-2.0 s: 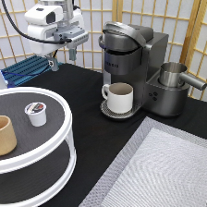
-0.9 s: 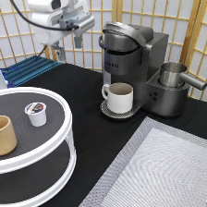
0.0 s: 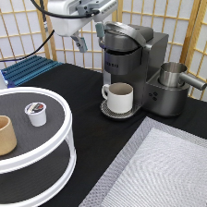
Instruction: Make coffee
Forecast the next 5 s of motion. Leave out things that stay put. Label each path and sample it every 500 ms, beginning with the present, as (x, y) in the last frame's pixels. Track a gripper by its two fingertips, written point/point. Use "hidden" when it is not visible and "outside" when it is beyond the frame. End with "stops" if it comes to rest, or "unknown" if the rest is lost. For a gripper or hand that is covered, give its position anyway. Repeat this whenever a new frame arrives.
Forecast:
gray coffee machine lid with handle: (124, 37) (124, 37) (125, 32) (125, 27) (127, 23) stops

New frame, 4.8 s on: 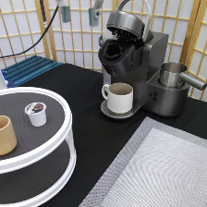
white coffee pod: (37, 114) (37, 114) (37, 114) (37, 114) (37, 114) (37, 114) (37, 114) (37, 114) (37, 114) (37, 113) (37, 107)
gripper: outside outside outside outside/(23, 6) (23, 8)/(20, 15) (30, 12)/(29, 19) (30, 10)/(29, 18) (28, 17)/(27, 24) (31, 15)/(30, 21) (30, 16)/(30, 17) (29, 11)/(29, 11)

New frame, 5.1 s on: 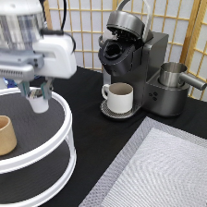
white coffee pod: (38, 101) (51, 69) (73, 49) (89, 44) (102, 33) (106, 34) (110, 38) (109, 44) (110, 45) (110, 42) (111, 43)
gripper: (29, 4)/(29, 4) outside outside outside outside outside outside outside outside outside outside

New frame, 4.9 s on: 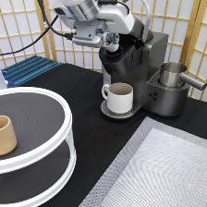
white coffee pod: (111, 42) (112, 47) (112, 49) stops
gripper: outside outside outside (125, 1)/(125, 1) (124, 1)/(125, 6) outside outside outside outside outside outside

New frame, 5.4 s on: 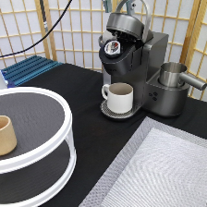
gray coffee machine lid with handle: (127, 23) (126, 28) (124, 33) (124, 34) (124, 34) (124, 33) (124, 34) (123, 38) (123, 42) (123, 38) (124, 36)

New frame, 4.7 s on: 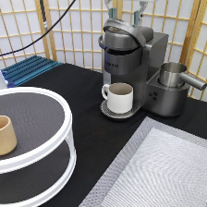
gray coffee machine lid with handle: (124, 36) (124, 36) (123, 38) (122, 43) (123, 38) (124, 37) (124, 37) (123, 41) (123, 39) stops

